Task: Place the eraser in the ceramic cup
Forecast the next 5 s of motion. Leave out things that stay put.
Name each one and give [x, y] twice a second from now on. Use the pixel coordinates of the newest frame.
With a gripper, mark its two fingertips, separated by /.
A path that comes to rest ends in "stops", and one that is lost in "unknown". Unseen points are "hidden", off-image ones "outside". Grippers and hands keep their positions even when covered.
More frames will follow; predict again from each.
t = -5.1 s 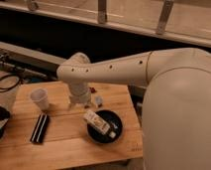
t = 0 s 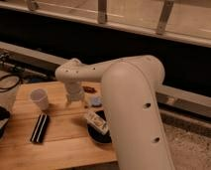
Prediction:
robot's right gripper: [68, 109]/[90, 106] [69, 111]/[90, 108] [65, 108]/[87, 105] [45, 101]/[68, 97] [38, 104]/[61, 100] [38, 106]/[61, 101] [41, 108]/[63, 104] [39, 110]/[61, 105] [38, 111]/[61, 106] [34, 116]/[56, 109] [32, 119]/[54, 111]

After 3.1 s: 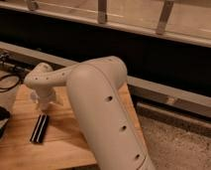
robot's right gripper: [39, 109]/[62, 104] [38, 111]/[61, 105] [38, 112]/[60, 107] [33, 117]/[56, 109] [32, 118]/[55, 110] [29, 121]/[52, 113] [31, 122]/[54, 113] [33, 121]/[55, 113] [37, 120]/[53, 114] [42, 119]/[47, 117] [36, 113]/[53, 107]

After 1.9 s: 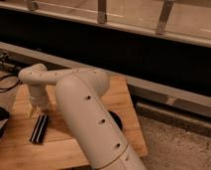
robot's right gripper: [32, 119]/[54, 111] [30, 121]/[53, 112] [31, 122]/[53, 113] [32, 122]/[54, 114] [33, 125]/[52, 117] [41, 119]/[47, 116] [38, 116]/[52, 111] [28, 104]/[54, 96] [25, 104]/[52, 94] [21, 112]/[50, 103] [22, 115]/[50, 107]

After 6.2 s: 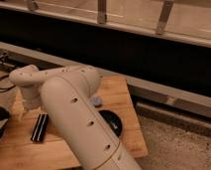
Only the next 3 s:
robot's right gripper: [24, 123]/[52, 116] [27, 123]/[54, 118] [28, 122]/[54, 117] [32, 123]/[51, 119] [38, 122]/[43, 121] [39, 121]/[41, 121] [39, 121]/[40, 121]

